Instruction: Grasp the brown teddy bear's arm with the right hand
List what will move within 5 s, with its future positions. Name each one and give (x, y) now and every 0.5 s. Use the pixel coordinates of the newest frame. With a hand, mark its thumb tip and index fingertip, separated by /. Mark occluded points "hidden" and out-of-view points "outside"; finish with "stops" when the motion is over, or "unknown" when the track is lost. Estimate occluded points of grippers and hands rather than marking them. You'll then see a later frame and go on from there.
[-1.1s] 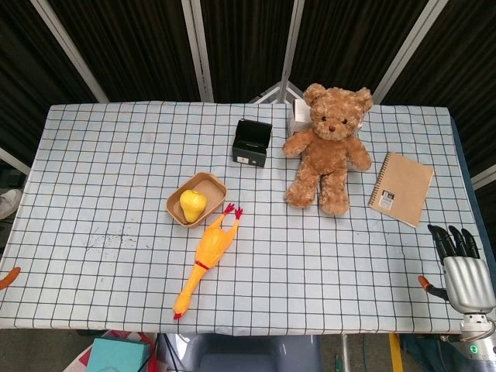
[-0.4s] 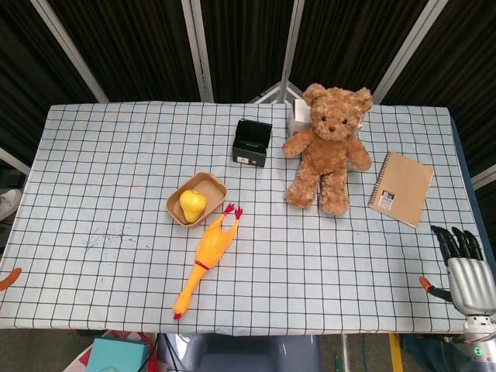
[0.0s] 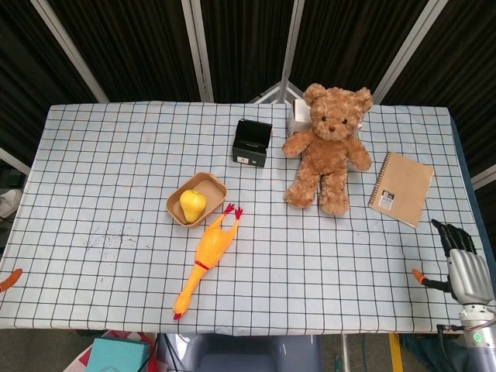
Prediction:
right robot hand: (413, 270)/(432, 220) (394, 207)/(423, 165) (370, 181)/(393, 150) (362, 174)/(379, 150) (350, 169)/(365, 150) (353, 164)/(363, 153) (356, 164)/(366, 155) (350, 163)/(360, 151) (352, 161)/(361, 150) (355, 162)/(364, 151) (356, 163)/(365, 152)

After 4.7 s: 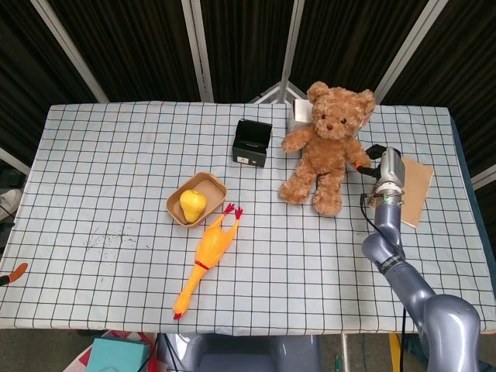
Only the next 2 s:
right robot hand: (356, 162)/(364, 151) (357, 164)/(365, 152) (354, 162)/(363, 150) (354, 165)/(368, 140) (376, 182)/(393, 147)

